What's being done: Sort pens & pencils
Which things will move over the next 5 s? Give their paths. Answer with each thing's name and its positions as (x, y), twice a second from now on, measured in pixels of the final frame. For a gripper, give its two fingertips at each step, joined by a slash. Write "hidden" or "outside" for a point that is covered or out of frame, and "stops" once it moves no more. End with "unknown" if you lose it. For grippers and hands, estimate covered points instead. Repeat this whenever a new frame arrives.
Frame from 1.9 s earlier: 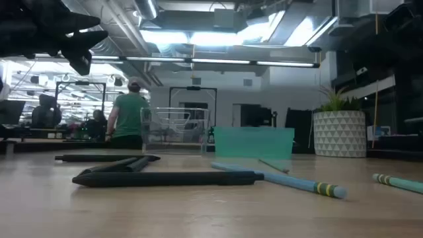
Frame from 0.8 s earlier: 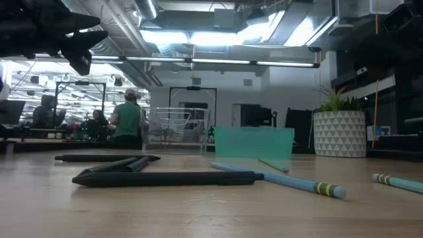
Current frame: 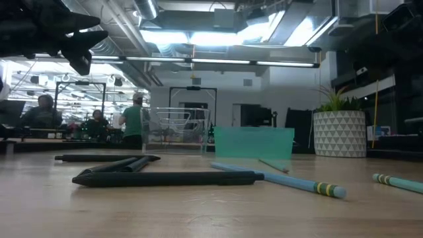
robot's left gripper: (107, 33)/(99, 22) (107, 33)/(99, 22) (107, 33)/(99, 22) (107, 33)/(99, 22) (108, 34)/(101, 23) (110, 34)/(105, 24) outside outside (155, 31)/(156, 25) stops
robot's right gripper: (365, 45)/(352, 54) (365, 43)/(352, 54) (365, 44)/(352, 55) (369, 42)/(350, 56) (371, 41)/(349, 57) (366, 41)/(346, 59) (360, 19)/(344, 35) (356, 10)/(347, 28) (346, 54)/(349, 66) outside outside

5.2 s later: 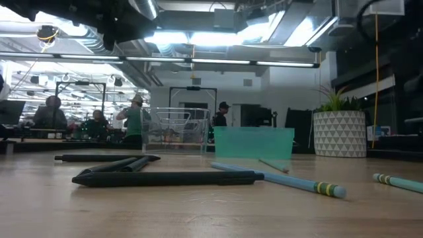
green pencil: hidden hidden hidden hidden (381, 173) (332, 168) (310, 166) stops
green pencil: (274, 165) (274, 165) (274, 165) (274, 165) (274, 165) (273, 165) (268, 164) (256, 164) (254, 164) stops
green pencil: (403, 184) (403, 184) (403, 184) (403, 184) (383, 188) (360, 192) stops
robot's right gripper: outside outside outside outside (394, 170)/(386, 167) (349, 167)/(333, 161) (325, 183)/(321, 177) (313, 178)/(331, 180) (305, 163)/(307, 163) (316, 182)/(312, 176) (318, 184)/(316, 180)

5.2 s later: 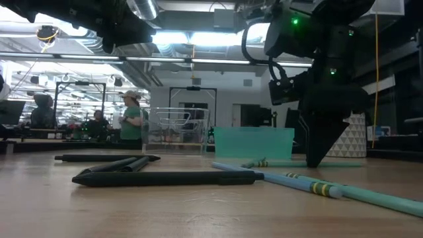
green pencil: (309, 164) (317, 165) (325, 168) (332, 172) (338, 175) (336, 175) (328, 173) (313, 170) (304, 170) stops
robot's left gripper: (154, 38)/(156, 32) (154, 38)/(156, 32) (154, 37)/(156, 32) (154, 38)/(156, 32) (155, 38)/(157, 32) (155, 38)/(157, 32) (155, 38)/(157, 32) (155, 38)/(157, 32) (155, 38)/(157, 32) (167, 38)/(168, 31) (211, 44)/(215, 36)
robot's right gripper: (319, 184)/(317, 182) (319, 184)/(319, 183) (313, 158)/(313, 158) (354, 139)/(354, 139) (385, 140)/(385, 140) outside (395, 192)/(394, 192) (358, 183)/(358, 183) (337, 147)/(336, 147) (316, 131)/(316, 131) (315, 151)/(315, 151)

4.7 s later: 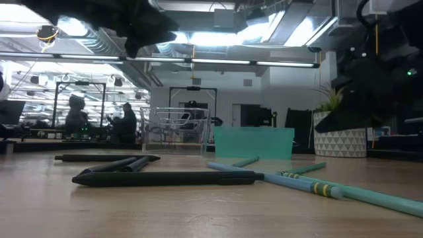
green pencil: (302, 170) (302, 170) (302, 170) (303, 161) (302, 152) (301, 150) (301, 150) (299, 150) (296, 149) (304, 147) (303, 138)
robot's left gripper: (180, 36)/(181, 27) (229, 54)/(234, 46) (238, 65)/(244, 58) (239, 63)/(245, 56) (243, 63)/(249, 49) (270, 93)/(286, 78) (284, 126)/(305, 116) (285, 151)/(309, 145) (283, 168)/(301, 166) (298, 161)/(299, 161) (294, 157)/(295, 157)
robot's right gripper: (316, 135)/(316, 135) (311, 155)/(311, 155) (313, 158)/(313, 158) (315, 165)/(315, 165) (316, 167)/(316, 167) (316, 168)/(316, 168) (316, 168)/(316, 168) (317, 169)/(317, 169) (317, 169)/(317, 169) (318, 170)/(318, 170) (310, 143)/(312, 144)

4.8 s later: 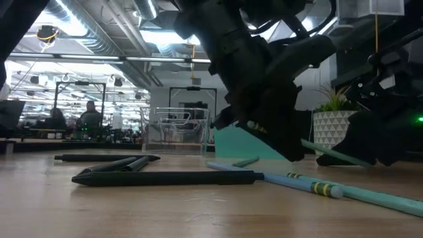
green pencil: (309, 145) (293, 127) (258, 110) (235, 100) hidden hidden hidden hidden hidden hidden hidden
robot's left gripper: (296, 159)/(297, 159) (281, 147)/(282, 146) (252, 82)/(253, 81) (244, 111)/(244, 111) (241, 111)/(249, 108) (219, 58)/(225, 54) (167, 61)/(171, 61) (136, 81)/(139, 79) (162, 78)/(166, 70) (172, 71)/(175, 62) (171, 68)/(174, 59)
robot's right gripper: (316, 167)/(317, 167) (303, 62)/(307, 72) outside outside outside outside/(319, 7) (287, 37)/(283, 48) (242, 94)/(245, 99) (227, 149)/(234, 151) (225, 131)/(237, 135) (231, 141)/(245, 146)

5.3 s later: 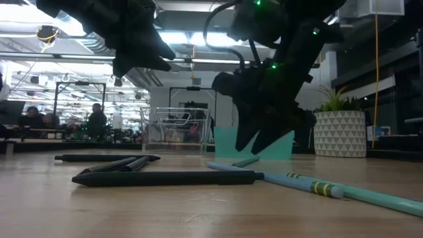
green pencil: (246, 162) (246, 162) (247, 163) (266, 164) (285, 165) (304, 168) (323, 171) (322, 171) (320, 170) (317, 170) (315, 170)
robot's right gripper: (238, 154)/(253, 157) (239, 162)/(254, 164) (246, 168)/(260, 169) (261, 179)/(268, 177) (291, 189)/(283, 183) (329, 196)/(309, 188) (345, 186)/(329, 182) (338, 184)/(325, 181) (325, 182)/(320, 181) (321, 173)/(321, 173) (328, 164)/(326, 164)

